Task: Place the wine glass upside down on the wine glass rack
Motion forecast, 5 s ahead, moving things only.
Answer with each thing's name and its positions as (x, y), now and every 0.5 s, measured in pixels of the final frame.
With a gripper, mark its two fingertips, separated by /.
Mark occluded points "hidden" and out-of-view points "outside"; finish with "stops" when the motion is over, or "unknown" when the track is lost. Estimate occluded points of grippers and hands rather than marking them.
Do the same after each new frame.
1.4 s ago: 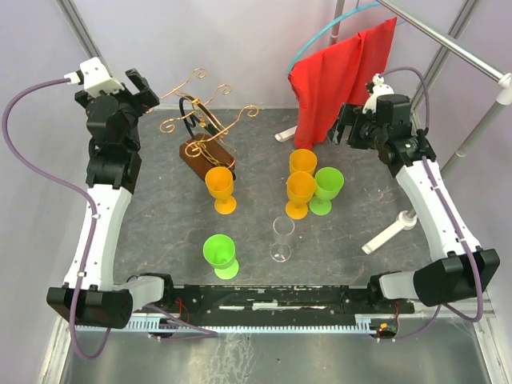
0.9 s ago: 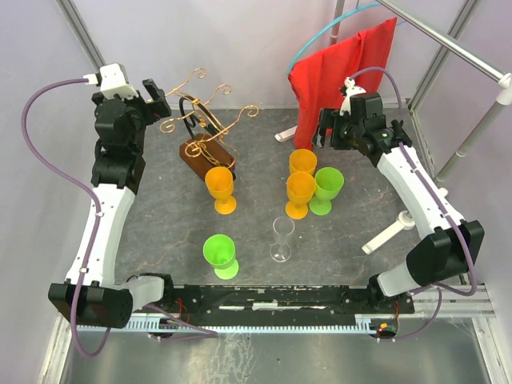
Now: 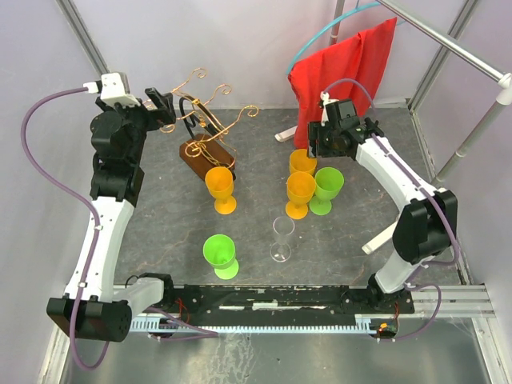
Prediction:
orange plastic wine glass: (302, 167) (304, 138) (306, 108) (273, 68) (220, 70) (192, 86) (189, 98) (190, 103) (190, 107) (188, 104) (182, 97)
robot's left gripper: (139, 99)/(169, 93) (144, 104)/(173, 96) (148, 99)/(168, 80) (166, 97)/(166, 70) (180, 96)/(173, 69) (183, 105)/(175, 82) (178, 100)/(174, 90) (178, 101)/(175, 93) (179, 102)/(175, 92) (177, 98)/(175, 95) (167, 85)/(166, 82)
robot's right gripper: (309, 154)/(326, 153) (315, 153)/(315, 153) (323, 108)/(323, 108) (306, 54)/(306, 54) (238, 66)/(238, 66) (212, 79)/(212, 79) (207, 93)/(207, 93) (209, 96)/(209, 96) (210, 99)/(210, 99) (210, 100)/(211, 99) (215, 112)/(239, 90)

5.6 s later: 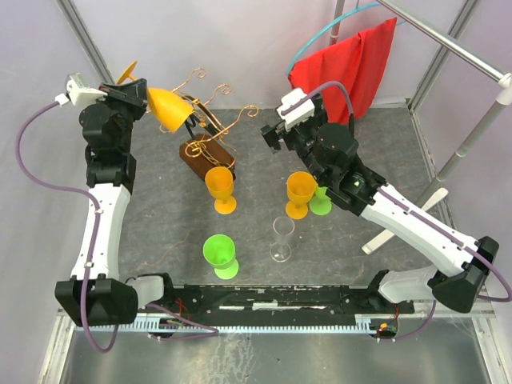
orange plastic wine glass: (161, 101) (132, 119) (141, 127) (149, 135) (158, 140) (164, 134) (164, 129) (160, 126) (156, 129) (160, 134) (159, 132)
robot's left gripper: (141, 82)/(142, 80) (113, 98)/(116, 97) (137, 124)/(140, 124) (147, 122)/(149, 122) (152, 124)/(155, 124) (155, 117)/(157, 117) (161, 110)/(163, 110) (152, 108)/(154, 108) (147, 114)/(149, 114) (153, 117)/(155, 117) (150, 121)/(165, 120)
robot's right gripper: (266, 121)/(297, 101) (282, 129)/(312, 109) (283, 134)/(313, 114) (281, 136)/(310, 116) (277, 138)/(304, 117) (279, 137)/(306, 117) (279, 138)/(306, 119) (278, 139)/(304, 120) (277, 140)/(303, 121) (278, 139)/(305, 121) (294, 137)/(323, 126)

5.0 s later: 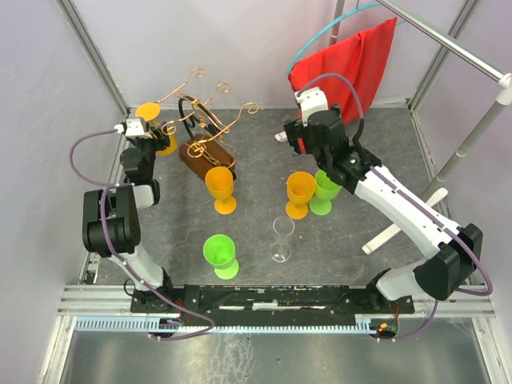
green plastic wine glass: (326, 189) (326, 189) (326, 189) (327, 188) (330, 173) (322, 121) (264, 77) (224, 76) (205, 82) (191, 95) (188, 100)
robot's left gripper: (150, 122)/(165, 122) (152, 146)/(170, 145) (153, 122)/(173, 122) (152, 115)/(174, 116) (146, 99)/(169, 98) (147, 91)/(164, 75) (162, 103)/(158, 79) (175, 99)/(165, 75) (180, 100)/(170, 77) (181, 96)/(170, 75) (183, 94)/(176, 80)
robot's right gripper: (297, 136)/(326, 126) (314, 147)/(345, 142) (330, 165)/(356, 166) (336, 184)/(347, 185) (347, 164)/(347, 164) (346, 108)/(346, 108) (289, 61)/(289, 61) (241, 66)/(241, 66) (222, 73)/(222, 73) (207, 85)/(207, 85) (203, 89)/(203, 89)

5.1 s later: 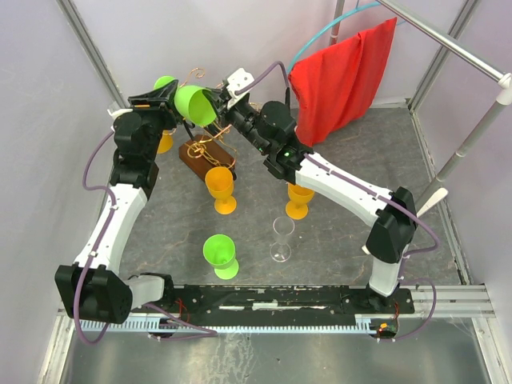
green plastic wine glass: (188, 101) (187, 99) (185, 97) (160, 94) (146, 126) (157, 168) (160, 166) (176, 164) (183, 155) (183, 149) (175, 152)
robot's left gripper: (183, 94)/(177, 81) (178, 89)/(176, 86) (176, 83)/(175, 81) (142, 71)/(142, 69) (127, 101)/(129, 100) (146, 148)/(148, 147) (148, 143)/(150, 143) (173, 142)/(175, 142) (177, 135)/(179, 135) (175, 129)/(177, 129) (165, 132)/(167, 132)
robot's right gripper: (203, 90)/(203, 90) (204, 90)/(204, 90) (203, 108)/(214, 97) (236, 121)/(259, 98) (253, 130)/(275, 107) (258, 126)/(281, 104) (256, 128)/(278, 106) (256, 127)/(279, 106) (258, 126)/(281, 105) stops

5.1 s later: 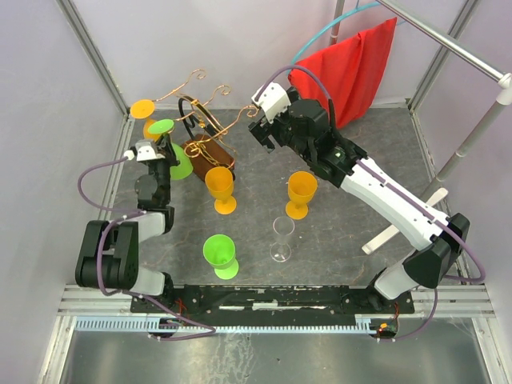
orange plastic wine glass: (300, 193) (300, 193) (300, 193) (300, 193) (300, 193) (300, 193) (300, 193) (301, 188) (304, 177) (300, 181) (299, 184)
robot's left gripper: (164, 134)/(166, 133) (171, 134)/(174, 134) (166, 136)/(185, 136) (157, 152)/(181, 150) (135, 133)/(165, 131) (149, 100)/(178, 98) (158, 89)/(186, 87) (161, 80)/(187, 79) (162, 81)/(187, 77) (161, 83)/(187, 78) (164, 85)/(189, 80)
robot's right gripper: (261, 128)/(285, 107) (263, 132)/(286, 111) (267, 132)/(290, 110) (279, 128)/(304, 111) (304, 158)/(330, 148) (308, 186)/(330, 178) (306, 186)/(315, 183) (315, 175)/(315, 175) (318, 165)/(318, 165) (312, 169)/(312, 169) (303, 175)/(313, 170)

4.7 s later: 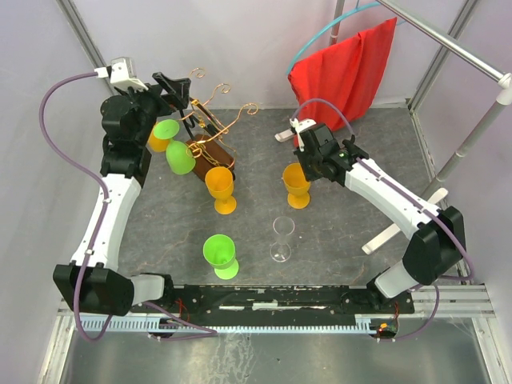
green plastic wine glass: (176, 149) (176, 149) (176, 149) (176, 149) (176, 149) (176, 149) (176, 149) (176, 149) (174, 149) (167, 148) (163, 148)
robot's left gripper: (162, 85)/(188, 79) (162, 81)/(187, 75) (148, 81)/(175, 73) (138, 86)/(167, 77) (134, 89)/(164, 79) (133, 89)/(163, 80) (133, 89)/(163, 80) (133, 90)/(163, 81) (134, 93)/(164, 84) stops
robot's right gripper: (307, 173)/(310, 172) (302, 169)/(325, 159) (287, 132)/(312, 118) (241, 126)/(261, 107) (225, 130)/(239, 105) (223, 139)/(233, 112) (229, 136)/(237, 109) (232, 126)/(242, 99) (228, 127)/(238, 100) (215, 138)/(223, 110) (204, 155)/(211, 127)

